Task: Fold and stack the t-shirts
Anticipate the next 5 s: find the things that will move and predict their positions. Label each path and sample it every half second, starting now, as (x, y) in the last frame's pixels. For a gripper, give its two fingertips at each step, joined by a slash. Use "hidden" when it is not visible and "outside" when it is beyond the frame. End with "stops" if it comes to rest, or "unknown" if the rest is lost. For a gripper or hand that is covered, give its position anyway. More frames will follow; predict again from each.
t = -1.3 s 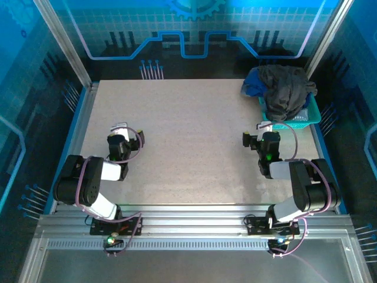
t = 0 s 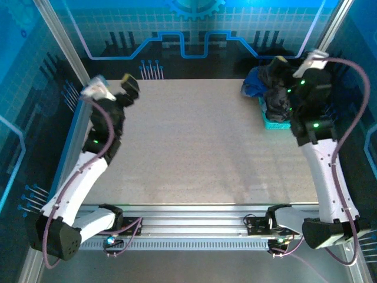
dark grey t-shirt: (285, 89) (282, 85) (279, 82) (276, 78) (217, 120) (182, 146) (180, 146) (190, 137) (191, 135) (191, 134) (197, 129)
robot's left gripper: (108, 88)/(128, 77) (162, 93)/(178, 83) (173, 105)/(188, 96) (172, 102)/(187, 94) (142, 104)/(162, 94) (134, 123)/(152, 114) (138, 145)/(149, 134) (139, 142)/(150, 132) (144, 128)/(151, 116) (155, 123)/(158, 115) (151, 109)/(151, 109)
robot's right gripper: (278, 60)/(298, 67) (273, 92)/(284, 99) (276, 100)/(276, 100) (277, 36)/(278, 36) (215, 28)/(215, 28) (199, 108)/(210, 110) (192, 175)/(199, 172) (228, 135)/(230, 135) (173, 155)/(184, 151) (184, 152)/(184, 151) (213, 133)/(213, 133)

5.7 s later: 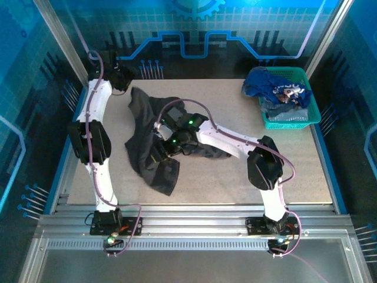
robot's left gripper: (130, 84)/(135, 75) (132, 160)/(140, 152) (129, 178)/(134, 170) (132, 173)/(135, 168) (134, 171)/(136, 167) (133, 165)/(133, 165) (131, 163)/(131, 163) stops
robot's right gripper: (156, 159)/(164, 156) (215, 147)/(225, 148) (214, 155)/(224, 155) (222, 140)/(230, 143) (223, 146)/(226, 146) (226, 137)/(226, 138) (231, 167)/(233, 167) (230, 169)/(237, 176) (227, 163)/(231, 171) (227, 164)/(229, 169) (230, 162)/(230, 162)

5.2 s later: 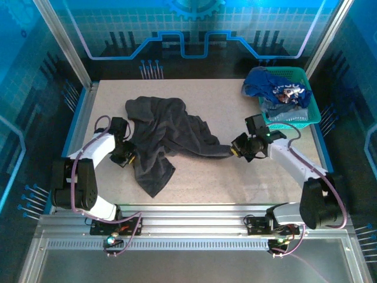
dark grey t-shirt: (166, 137) (173, 139) (179, 139) (179, 140) (179, 139) (174, 112) (166, 83) (158, 90) (159, 32) (150, 91) (145, 116)
robot's left gripper: (130, 160)/(130, 160) (129, 155)/(129, 155) (128, 163)/(137, 157) (131, 183)/(140, 176) (139, 188)/(141, 187) (125, 84)/(125, 84) (52, 20)/(52, 20) (85, 7)/(85, 7) outside (113, 137)/(114, 126) (120, 159)/(122, 149)
robot's right gripper: (233, 151)/(234, 151) (252, 143)/(253, 143) (258, 139)/(259, 139) (256, 145)/(256, 145) (255, 144)/(255, 144) (246, 82)/(246, 82) (275, 47)/(275, 47) (249, 26)/(249, 26) (262, 5)/(262, 5) (237, 109)/(243, 117) (224, 134)/(231, 138)

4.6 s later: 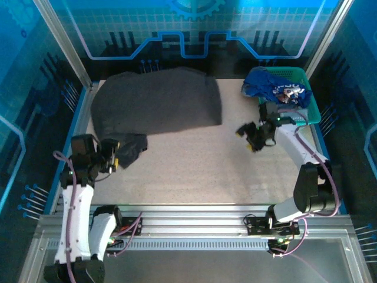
dark grey t-shirt: (150, 108) (144, 117) (144, 117) (144, 117) (144, 117) (146, 117) (159, 129) (167, 133) (171, 135) stops
robot's left gripper: (116, 158)/(118, 144) (119, 154)/(122, 145) (110, 147)/(113, 141) (110, 154)/(114, 148) (110, 155)/(114, 149) (111, 157)/(114, 152) (116, 163)/(119, 159) (115, 171)/(120, 164) (116, 172)/(121, 167) (114, 172)/(121, 163) (113, 175)/(122, 165)
robot's right gripper: (238, 135)/(246, 144) (213, 134)/(219, 136) (201, 138)/(209, 141) (204, 141)/(210, 144) (204, 143)/(206, 145) (210, 143)/(210, 143) (231, 171)/(231, 171) (244, 162)/(245, 163) (248, 175)/(256, 180) (238, 172)/(243, 180) (241, 174)/(242, 175)

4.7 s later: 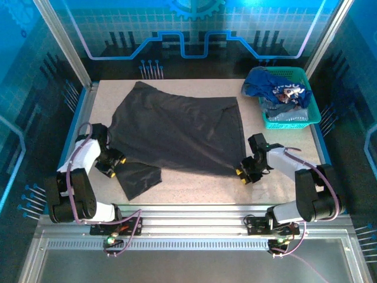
dark grey t-shirt: (172, 136) (172, 135) (172, 135) (168, 125) (160, 110) (153, 95) (153, 70) (157, 39) (167, 100) (171, 141) (178, 147)
robot's left gripper: (114, 173)/(122, 163) (111, 174)/(120, 163) (112, 176)/(119, 165) (114, 163)/(120, 152) (110, 123)/(110, 123) (67, 66)/(67, 65) (66, 0)/outside (71, 7)/(71, 7) (129, 124)/(130, 123) (139, 173)/(139, 173) (143, 177)/(143, 177)
robot's right gripper: (239, 174)/(242, 180) (242, 173)/(242, 173) (243, 166)/(243, 166) (244, 165)/(244, 166) (239, 118)/(239, 118) (268, 67)/(268, 67) (261, 35)/(261, 36) (261, 20)/(261, 20) (249, 101)/(250, 101) (247, 152)/(247, 152) (263, 168)/(264, 168)

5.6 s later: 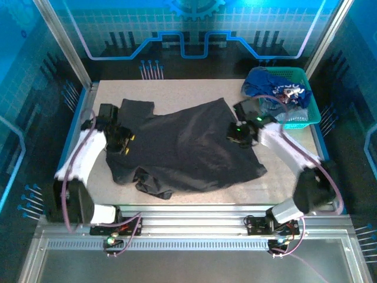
dark grey t-shirt: (178, 147) (177, 140) (175, 133) (175, 131) (175, 131) (175, 130) (175, 129) (174, 128) (174, 130) (173, 131) (172, 133)
robot's left gripper: (127, 149)/(131, 140) (137, 137)/(140, 132) (146, 103)/(149, 95) (136, 126)/(141, 118) (136, 155)/(140, 148) (134, 142)/(139, 136) (126, 146)/(135, 137) (129, 186)/(137, 178) (138, 180)/(138, 180) (134, 191)/(134, 191) (133, 198)/(133, 198)
robot's right gripper: (231, 137)/(235, 139) (213, 134)/(217, 136) (214, 117)/(219, 120) (220, 116)/(226, 120) (221, 143)/(227, 146) (223, 141)/(230, 144) (223, 133)/(232, 137) (233, 150)/(242, 155) (240, 155)/(248, 160) (243, 162)/(249, 166) (246, 165)/(247, 165)

